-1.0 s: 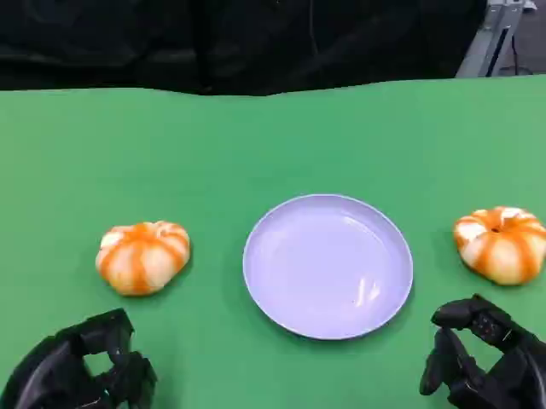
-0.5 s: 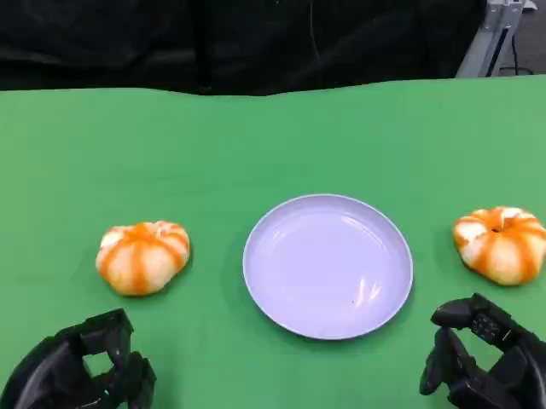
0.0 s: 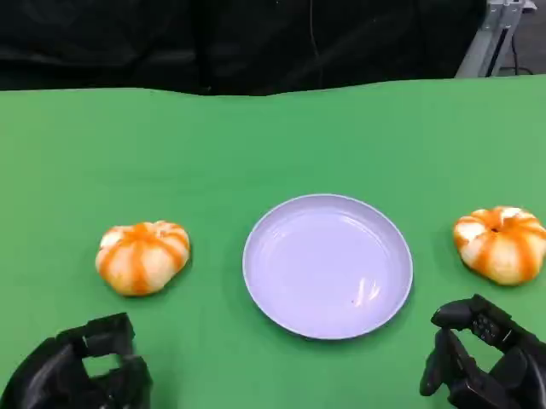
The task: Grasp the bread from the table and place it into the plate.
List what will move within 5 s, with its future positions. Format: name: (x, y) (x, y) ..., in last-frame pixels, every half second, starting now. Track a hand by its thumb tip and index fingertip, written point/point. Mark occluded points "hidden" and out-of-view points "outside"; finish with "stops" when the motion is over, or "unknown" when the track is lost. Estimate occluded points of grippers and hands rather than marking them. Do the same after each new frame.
orange striped bread roll: (143, 258) (143, 258) (143, 258) (143, 258) (143, 258) (145, 258) (152, 258) (178, 257) (233, 257) (289, 257) (317, 259)
left robot hand: (140, 406)/(128, 355) (159, 352)/(155, 260) (150, 312)/(160, 210) (145, 296)/(157, 208) (152, 287)/(158, 218) (163, 282)/(167, 225) (170, 276)/(174, 228) (192, 270)/(199, 231) (240, 276)/(254, 234) (289, 281)/(308, 237) (313, 288)/(339, 238)
right robot hand: (425, 394)/(433, 320) (423, 392)/(430, 319) (425, 391)/(432, 318) (421, 392)/(428, 318) (418, 392)/(425, 319) (416, 395)/(424, 321) (414, 396)/(422, 322) stops

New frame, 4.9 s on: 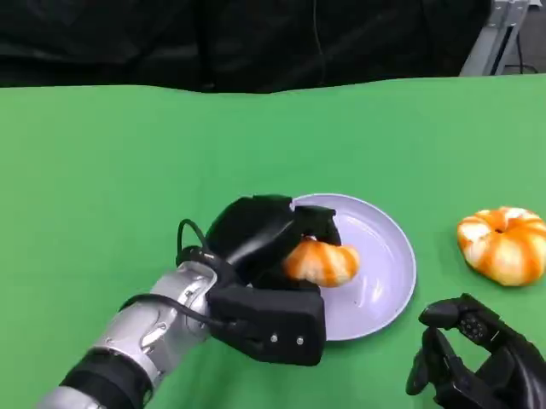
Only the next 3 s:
orange striped bread roll: (317, 260) (315, 256) (308, 282) stops
left robot hand: (315, 287)/(339, 244) (305, 292)/(341, 216) (315, 294)/(332, 183) (248, 318)/(253, 249) (174, 375)/(164, 320) (133, 407)/(109, 351) (119, 407)/(88, 354)
right robot hand: (411, 393)/(420, 319) (411, 394)/(419, 320) (409, 395)/(418, 320) (408, 395)/(417, 320) (408, 394)/(417, 319) (417, 395)/(424, 320) (427, 397)/(433, 322)

